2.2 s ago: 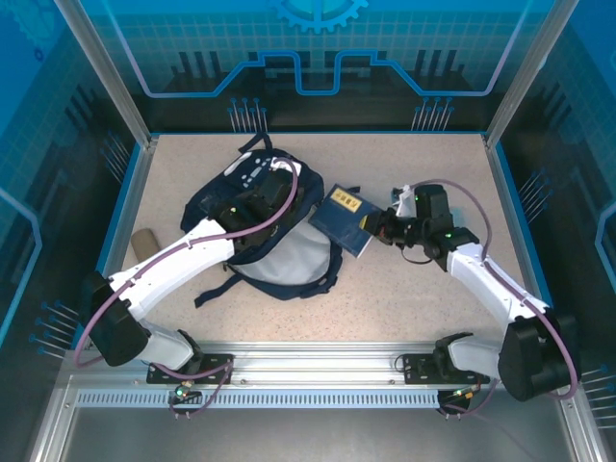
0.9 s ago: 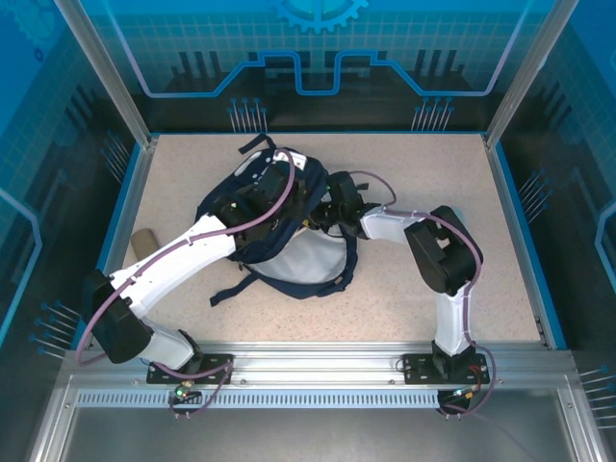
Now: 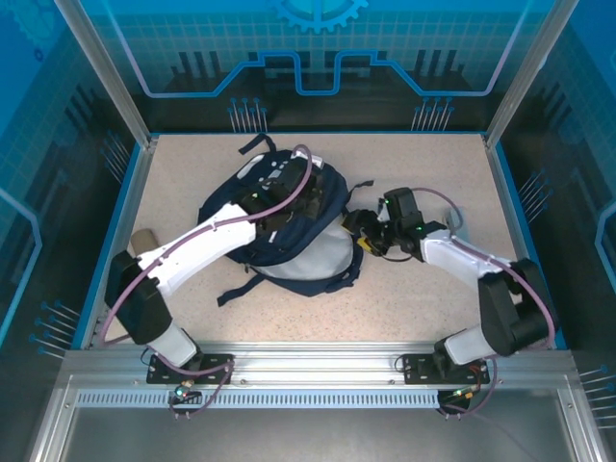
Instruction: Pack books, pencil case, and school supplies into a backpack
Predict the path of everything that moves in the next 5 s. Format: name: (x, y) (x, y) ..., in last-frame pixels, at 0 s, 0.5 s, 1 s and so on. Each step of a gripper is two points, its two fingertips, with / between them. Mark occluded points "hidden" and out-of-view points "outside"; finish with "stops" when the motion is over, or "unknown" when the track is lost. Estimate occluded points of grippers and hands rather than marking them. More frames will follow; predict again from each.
navy blue backpack: (283, 222) (287, 222) (287, 222) (287, 222) (289, 220) (296, 214) (303, 207) stops
left gripper: (321, 203)/(318, 208) (346, 197)/(344, 210) (289, 235)/(284, 248) (267, 248)/(259, 261) (267, 243)/(258, 258) (267, 234)/(255, 253) (267, 225)/(252, 248) (260, 230)/(243, 256) (251, 239)/(233, 266) (247, 243)/(230, 271) (249, 245)/(234, 271)
right gripper: (344, 221)/(358, 242) (370, 224)/(375, 233) (338, 222)/(342, 233) (323, 223)/(326, 235) (316, 226)/(318, 237) (296, 231)/(298, 240) (276, 237)/(278, 243) (265, 236)/(267, 243) (257, 235)/(258, 242) stops

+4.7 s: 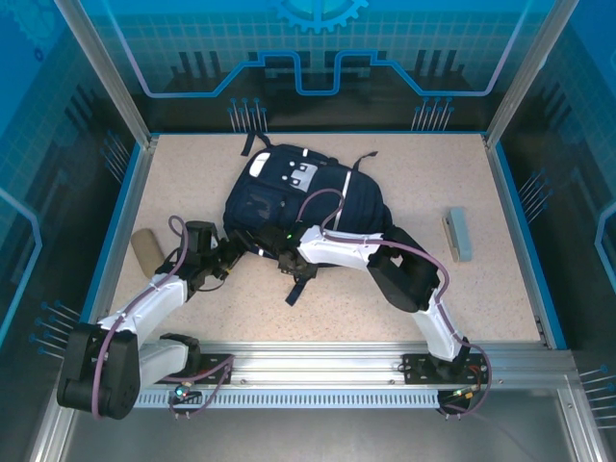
navy blue backpack: (304, 206) (304, 206) (304, 206) (304, 206) (303, 206) (302, 207) (301, 208) (292, 209) (275, 209) (264, 206) (264, 206)
left gripper: (246, 243)/(230, 271) (250, 246)/(237, 271) (261, 246)/(255, 259) (264, 246)/(261, 251) (264, 247)/(261, 251) (263, 247)/(260, 251) (262, 247)/(259, 251) (254, 245)/(251, 248) (240, 238)/(237, 242) (252, 248)/(242, 272) (257, 253)/(251, 272)
right gripper: (253, 236)/(255, 243) (256, 237)/(257, 243) (261, 238)/(263, 243) (270, 243)/(272, 247) (282, 242)/(284, 246) (293, 240)/(295, 244) (305, 237)/(307, 241) (314, 241)/(317, 246) (299, 265)/(302, 271) (269, 260)/(272, 268) (269, 262)/(271, 269)

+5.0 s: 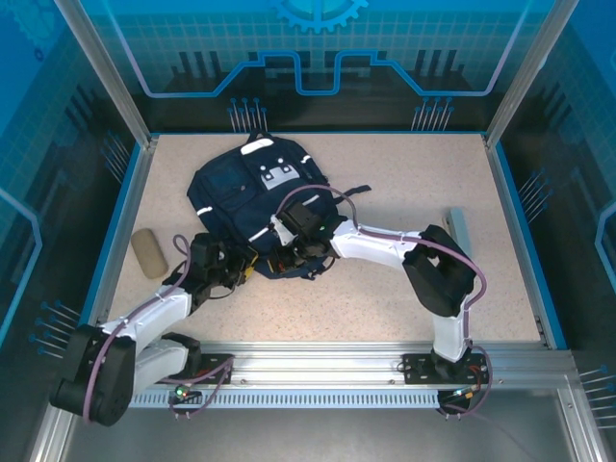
navy blue backpack: (264, 206) (264, 206) (264, 206) (276, 209) (278, 209) (278, 210) (278, 210) (276, 211) (274, 214) stops
left gripper: (257, 253)/(251, 272) (254, 260)/(250, 268) (250, 260)/(247, 264) (237, 247)/(235, 251) (241, 231)/(228, 257) (257, 247)/(243, 272) (255, 256)/(250, 264) (247, 259)/(244, 263) (244, 264)/(242, 268) (254, 248)/(255, 257) (306, 241)/(305, 249)
right gripper: (269, 262)/(271, 269) (305, 252)/(308, 259) (321, 247)/(322, 252) (285, 271)/(287, 277) (261, 261)/(264, 269) (265, 263)/(268, 270) (285, 268)/(287, 273) (321, 248)/(323, 253) (329, 227)/(331, 232) (337, 210)/(338, 219) (357, 211)/(358, 219)

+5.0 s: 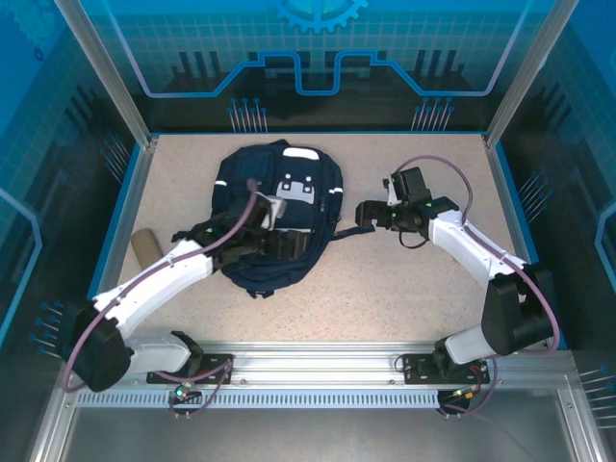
navy blue backpack: (275, 216) (275, 216) (275, 216) (273, 216) (277, 225) (279, 229) stops
left gripper: (306, 241)/(305, 249) (330, 243)/(325, 246) (328, 242)/(323, 245) (324, 243)/(320, 246) (310, 251)/(306, 255) (308, 253)/(304, 257) (309, 253)/(305, 257) (312, 253)/(309, 257) (316, 251)/(313, 255) stops
right gripper: (357, 211)/(358, 219) (373, 209)/(373, 218) (373, 207)/(373, 216) (370, 207)/(370, 216) (336, 201)/(336, 210) (325, 197)/(325, 206) (326, 198)/(325, 206) (330, 208)/(329, 215) (330, 222)/(330, 229) (325, 218)/(326, 227) (323, 208)/(325, 219)

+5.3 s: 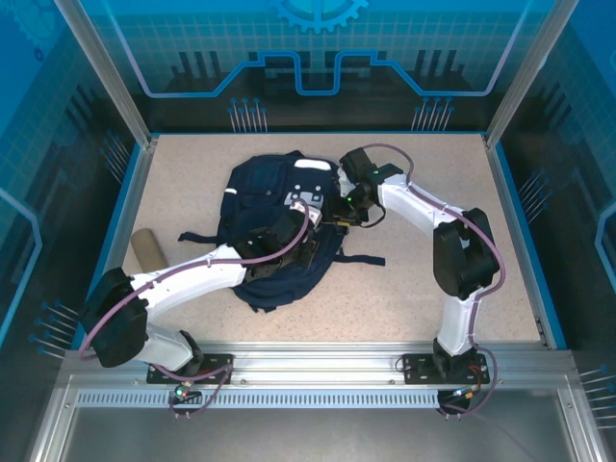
left gripper: (316, 249)/(313, 254) (317, 249)/(314, 254) (317, 249)/(314, 254) (319, 249)/(316, 254) (321, 249)/(318, 254) (319, 246)/(316, 251) (318, 244)/(316, 250) (316, 245)/(315, 251) (317, 243)/(316, 249) (320, 239)/(318, 244) (320, 229)/(320, 234)
right gripper: (322, 212)/(323, 222) (323, 219)/(324, 228) (324, 222)/(325, 229) (329, 228)/(329, 235) (332, 234)/(332, 241) (331, 237)/(333, 245) (327, 240)/(330, 249) (324, 242)/(328, 251) (325, 247)/(329, 255) (325, 252)/(329, 260) (341, 240)/(343, 247)

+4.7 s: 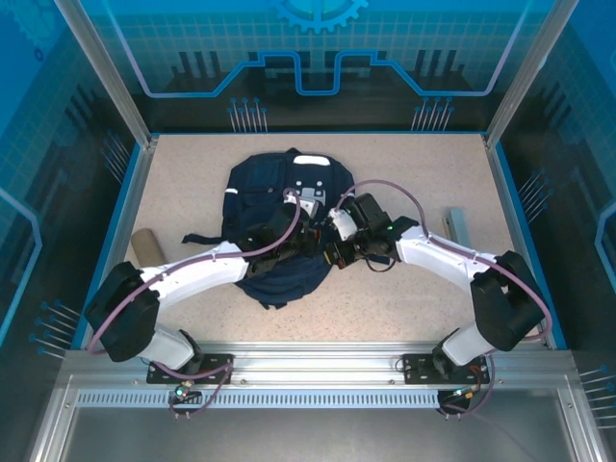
navy blue backpack: (287, 225) (297, 219) stops
left gripper: (321, 237)/(320, 243) (320, 223)/(320, 229) (319, 247)/(316, 253) (320, 244)/(316, 248) (316, 241)/(313, 246) (313, 238)/(311, 243) (310, 236)/(308, 241) (309, 233)/(306, 238) (309, 234)/(306, 239) (313, 233)/(311, 240) (316, 244)/(317, 251)
right gripper: (325, 254)/(329, 262) (351, 230)/(352, 237) (357, 218)/(358, 225) (357, 219)/(358, 226) (343, 229)/(344, 236) (329, 239)/(331, 246) (324, 239)/(331, 249) (333, 222)/(354, 239) (332, 205)/(355, 227) (326, 205)/(344, 223) (321, 201)/(337, 218)

